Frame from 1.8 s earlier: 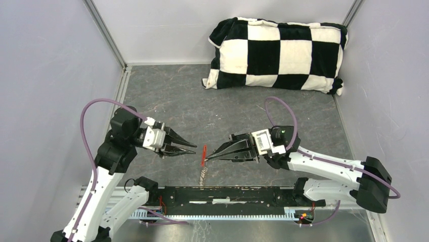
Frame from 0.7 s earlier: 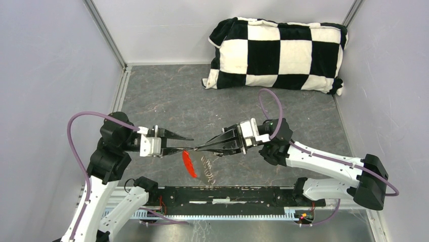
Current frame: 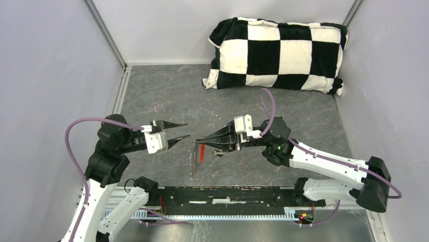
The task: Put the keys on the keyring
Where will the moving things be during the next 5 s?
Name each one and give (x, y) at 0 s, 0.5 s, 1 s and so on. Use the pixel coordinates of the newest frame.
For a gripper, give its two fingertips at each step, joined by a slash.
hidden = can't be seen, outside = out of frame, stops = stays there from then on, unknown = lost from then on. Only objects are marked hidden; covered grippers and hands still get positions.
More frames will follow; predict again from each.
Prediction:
metal keyring with red handle: (197, 158) (199, 147) (198, 145) (199, 147) (199, 152) (200, 151) (200, 152) (200, 152) (199, 152) (195, 147) (191, 153)
robot's left gripper: (188, 125)/(190, 134) (196, 138)/(196, 143) (196, 140)/(196, 145) (196, 142)/(196, 142) (196, 141)/(196, 144) (195, 145)/(195, 145) (196, 143)/(196, 146) (196, 144)/(196, 144) (196, 145)/(196, 145) (193, 142)/(193, 142) (188, 146)/(188, 146)
robot's right gripper: (196, 140)/(196, 140) (196, 139)/(196, 139) (194, 140)/(194, 140) (192, 141)/(192, 141) (192, 142)/(192, 142) (192, 142)/(192, 142) (192, 143)/(192, 143) (192, 143)/(192, 143) (193, 146)/(193, 145) (195, 149)/(195, 137) (208, 137)/(212, 126)

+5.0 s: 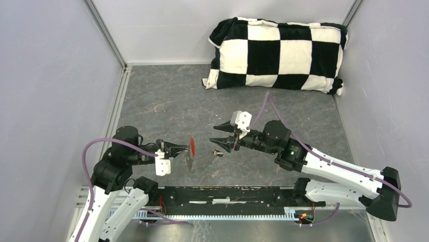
black-headed key: (218, 153) (218, 153) (218, 153) hidden hidden hidden hidden hidden (214, 159) stops
robot's right gripper: (210, 138)/(213, 127) (217, 150)/(223, 140) (212, 151)/(217, 146) (213, 148)/(217, 145) (214, 149)/(215, 148) (216, 149)/(216, 149) (210, 153)/(210, 153) (215, 150)/(215, 150) (218, 152)/(218, 152) (214, 155)/(217, 151) (215, 153)/(220, 149)

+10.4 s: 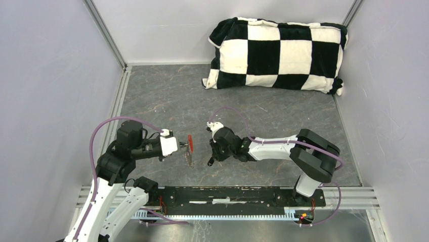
black-headed key: (211, 160) (213, 152) (212, 144) (202, 145) (194, 145) (191, 144) (189, 143) stops
robot's right gripper: (214, 155)/(214, 155) (214, 155)/(214, 155) (213, 147)/(213, 147) (200, 145)/(200, 145) (192, 143)/(192, 143) (188, 142)/(188, 142) (187, 140)/(187, 140) (186, 140)/(186, 140) stops

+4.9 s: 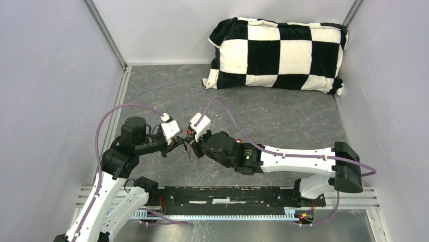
metal keyring with red handle: (188, 145) (186, 147) (186, 148) (192, 146) (194, 150) (194, 153) (196, 153) (196, 150) (196, 145) stops
robot's left gripper: (185, 141)/(185, 141) (184, 142)/(184, 142) (184, 142)/(184, 142) (185, 143)/(185, 143) (187, 142)/(187, 142) (190, 145)/(191, 151) (193, 145)/(194, 150) (193, 144)/(194, 145) (192, 143)/(192, 143) stops
robot's right gripper: (186, 137)/(186, 137) (188, 136)/(188, 136) (190, 138)/(190, 138) (192, 136)/(192, 136) (195, 139)/(195, 139) stops

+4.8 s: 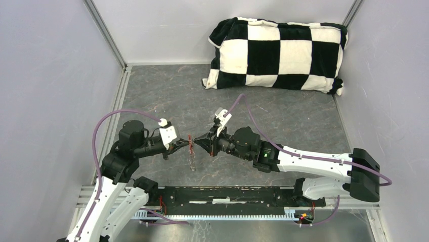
metal keyring with red handle: (192, 151) (194, 150) (195, 155) (194, 156) (195, 157) (196, 158) (193, 159) (195, 157) (196, 147) (197, 145) (197, 144)
black-headed key: hidden hidden (195, 153) (194, 157) (194, 155) (193, 152) (191, 152) (192, 153) (194, 147) (196, 143) (196, 143)
robot's left gripper: (189, 142)/(189, 142) (190, 144)/(190, 144) (191, 150)/(191, 150) (191, 151)/(191, 151) (191, 151)/(191, 151) (191, 148)/(191, 152) (190, 150)/(190, 152) (189, 151)/(189, 151) (192, 141)/(192, 141) (194, 138)/(194, 138) (194, 138)/(194, 138)
robot's right gripper: (195, 139)/(195, 139) (196, 142)/(199, 138) (198, 148)/(200, 135) (195, 152)/(194, 142) (192, 150)/(192, 147) (190, 147)/(190, 147) (189, 148)/(189, 148) (189, 151)/(188, 143) (197, 143)/(198, 134) (195, 135)/(196, 134) (198, 135)/(198, 135)

